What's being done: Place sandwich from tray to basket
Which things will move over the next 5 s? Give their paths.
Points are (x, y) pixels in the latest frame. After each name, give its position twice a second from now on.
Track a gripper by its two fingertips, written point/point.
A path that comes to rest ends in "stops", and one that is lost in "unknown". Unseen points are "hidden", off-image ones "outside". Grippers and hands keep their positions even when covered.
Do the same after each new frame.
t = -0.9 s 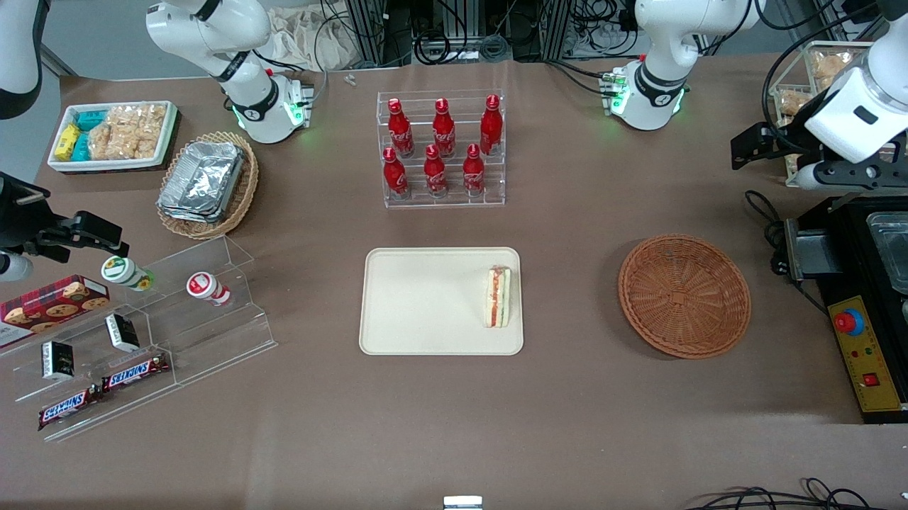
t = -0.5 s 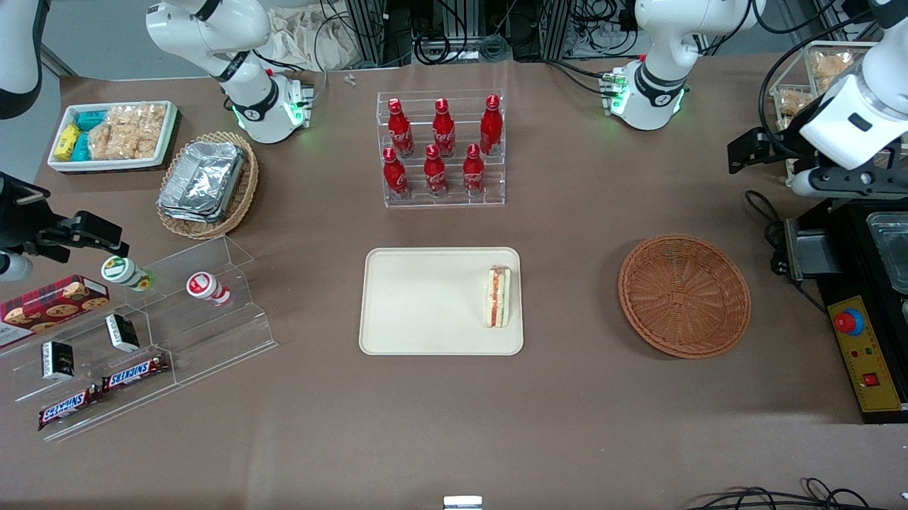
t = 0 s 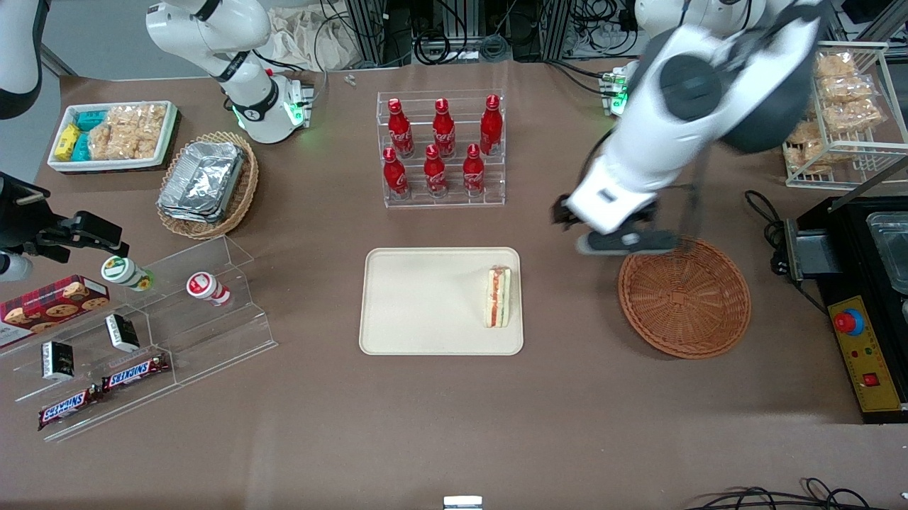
triangular sandwich: (498, 297) (498, 297) (498, 297) (498, 297) (521, 308) (611, 298) (672, 291) (684, 289) stops
gripper: (566, 233)/(618, 232) (483, 279)/(524, 276) (480, 299)/(517, 293) (489, 298)/(505, 295) (513, 311)/(521, 308) (621, 306)/(626, 301) (689, 299)/(693, 294) (698, 297)/(701, 292) (712, 311)/(727, 282) (738, 314)/(772, 285) (723, 271)/(777, 267)

